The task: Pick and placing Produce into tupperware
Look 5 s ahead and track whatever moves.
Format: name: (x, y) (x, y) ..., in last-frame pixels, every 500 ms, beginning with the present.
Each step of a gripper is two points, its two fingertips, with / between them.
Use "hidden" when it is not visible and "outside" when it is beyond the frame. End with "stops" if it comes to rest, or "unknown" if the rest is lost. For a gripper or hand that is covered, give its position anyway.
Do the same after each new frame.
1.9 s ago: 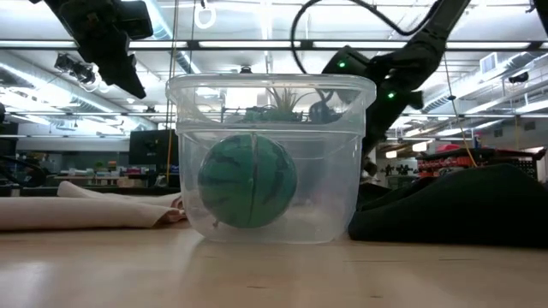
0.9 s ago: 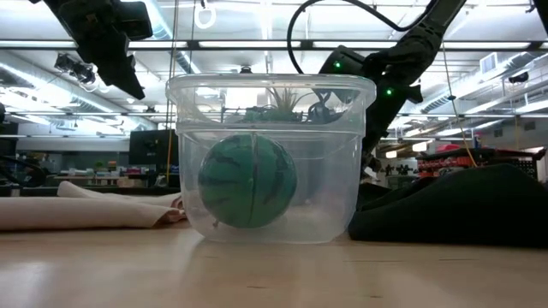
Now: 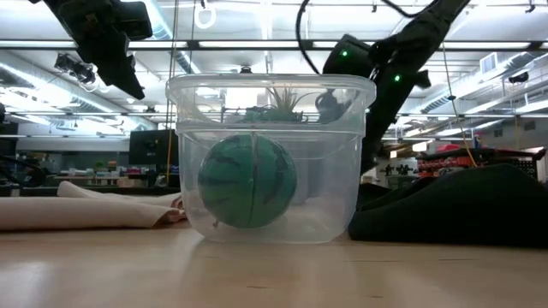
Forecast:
purple striped toy onion: hidden (369, 92) hidden hidden hidden (235, 15) (256, 67) (275, 117) (279, 126) (283, 131) (290, 137)
robot's left gripper: (142, 98)/(140, 93) (142, 98)/(140, 92) (143, 97)/(141, 92) (143, 97)/(141, 92) (142, 98)/(140, 93) (137, 101)/(134, 96) (133, 104)/(130, 99) stops
robot's right gripper: (322, 185)/(338, 186) (353, 93)/(366, 109) outside/(314, 16) outside outside outside/(212, 2) (267, 71)/(267, 98) (271, 121)/(270, 139) (282, 129)/(278, 145) (282, 130)/(281, 144) (294, 148)/(292, 156)

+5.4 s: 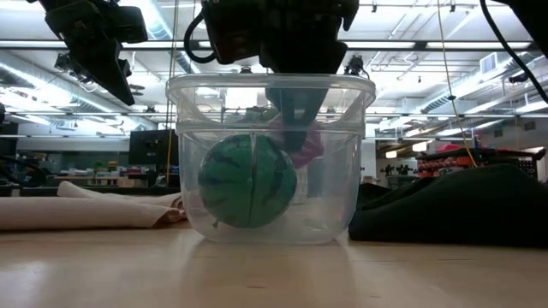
purple striped toy onion: (295, 143) (300, 182) (301, 190) stops
robot's left gripper: (132, 104)/(129, 99) (132, 104)/(129, 99) (132, 104)/(129, 99) (137, 101)/(134, 96) (155, 89)/(153, 83) (161, 85)/(160, 79) (162, 85)/(161, 80) (170, 78)/(168, 73) (177, 84)/(175, 80) (212, 87)/(217, 75) (225, 46)/(226, 45)
robot's right gripper: (293, 148)/(291, 157) (294, 147)/(291, 157) (335, 75)/(324, 96) outside/(329, 26) outside outside outside/(364, 19) (398, 40)/(398, 40) (425, 87)/(425, 88) (422, 93)/(422, 93) (423, 102)/(423, 102)

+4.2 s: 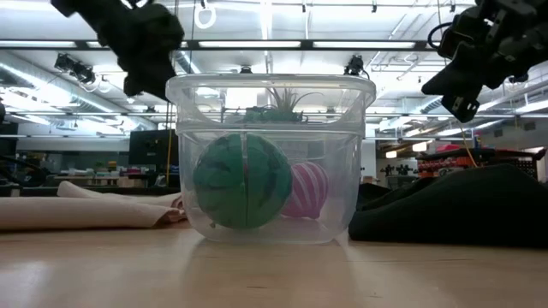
robot's left gripper: (181, 103)/(183, 96) (215, 81)/(220, 72) (237, 60)/(239, 59) (261, 119)/(273, 115) (242, 136)/(280, 125) (236, 154)/(288, 142) (232, 170)/(287, 161) (230, 177)/(280, 172) (229, 177)/(281, 172) (231, 177)/(286, 169) (236, 191)/(292, 183)

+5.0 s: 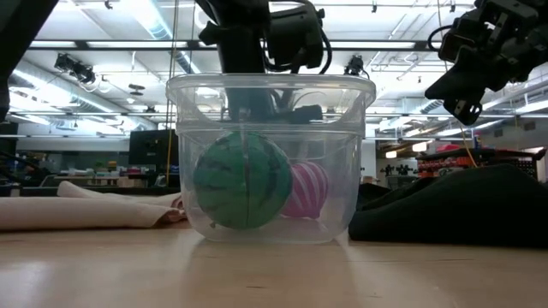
robot's left gripper: (236, 191)/(292, 183) (247, 193)/(302, 182) (255, 192)/(309, 179) (255, 192)/(309, 179) (260, 190)/(303, 180) (263, 189)/(302, 180) (266, 180)/(301, 171) (269, 172)/(304, 164) (249, 104)/(280, 91) (174, 26)/(193, 9) outside
robot's right gripper: (425, 96)/(425, 97) (424, 94)/(424, 95) (424, 94)/(424, 95) (424, 94)/(424, 95) (424, 94)/(424, 95) (424, 94)/(424, 95) (424, 94)/(424, 95) (425, 94)/(424, 95) (428, 98)/(427, 101) (415, 96)/(414, 105) (386, 91)/(388, 101)

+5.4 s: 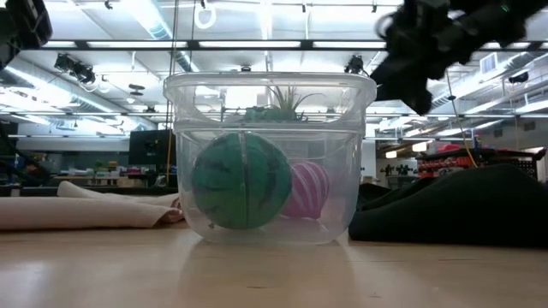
robot's right gripper: (364, 87)/(366, 100) (337, 140)/(340, 146) (322, 126)/(342, 128) (365, 152)/(377, 158) (338, 152)/(351, 163) (310, 162)/(326, 168) (296, 164)/(313, 170) (297, 168)/(313, 174) (296, 165)/(308, 178) (296, 165)/(307, 180) (291, 178)/(307, 189)

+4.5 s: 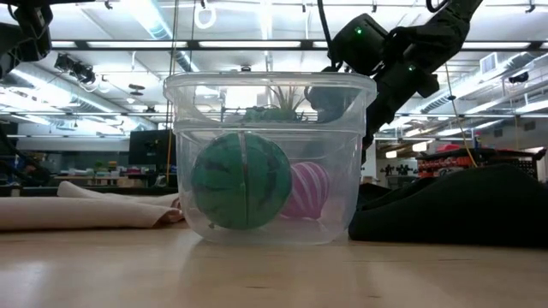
robot's right gripper: (296, 165)/(307, 180) (291, 178)/(307, 189) (289, 177)/(305, 189) (282, 179)/(299, 194) (281, 185)/(299, 197) (283, 186)/(297, 196) (288, 178)/(302, 187) (326, 156)/(338, 164) (348, 53)/(356, 77) outside outside

